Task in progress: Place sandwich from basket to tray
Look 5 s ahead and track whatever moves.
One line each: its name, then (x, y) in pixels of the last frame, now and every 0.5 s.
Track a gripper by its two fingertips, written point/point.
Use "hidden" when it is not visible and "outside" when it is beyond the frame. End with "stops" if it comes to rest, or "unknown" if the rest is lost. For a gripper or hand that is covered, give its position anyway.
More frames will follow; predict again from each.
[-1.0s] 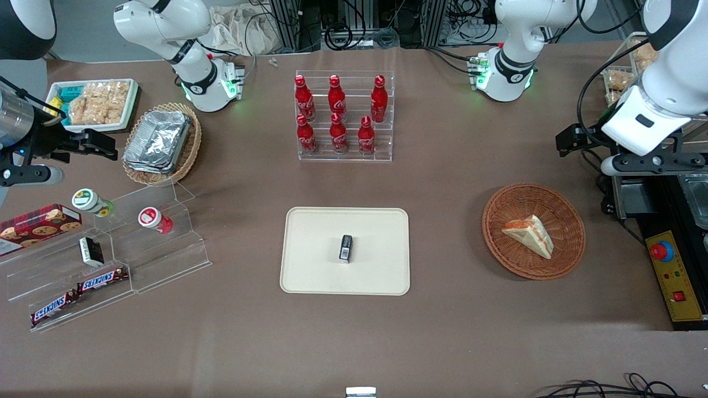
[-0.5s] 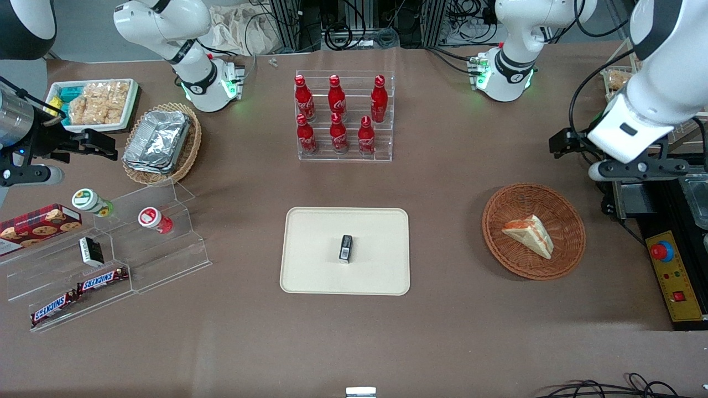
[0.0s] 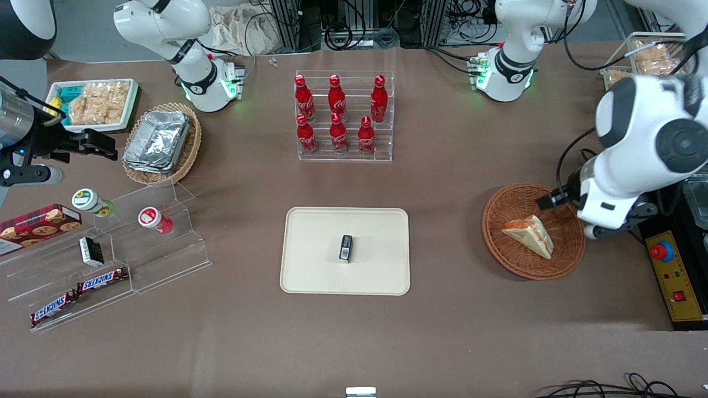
wrapped triangular sandwich: (531, 235) (531, 235) (531, 235) (535, 226) (488, 226) (443, 232) (424, 238) (404, 244) (394, 248) stops
gripper: (545, 206)/(578, 190) (525, 230)/(547, 209) (523, 236)/(538, 218) (537, 229)/(544, 221) (484, 212)/(491, 209) (424, 213)/(431, 212) (403, 225)/(410, 226) (393, 236)/(398, 236) (384, 243)/(406, 242) (414, 223)/(448, 219) (497, 187)/(537, 183)

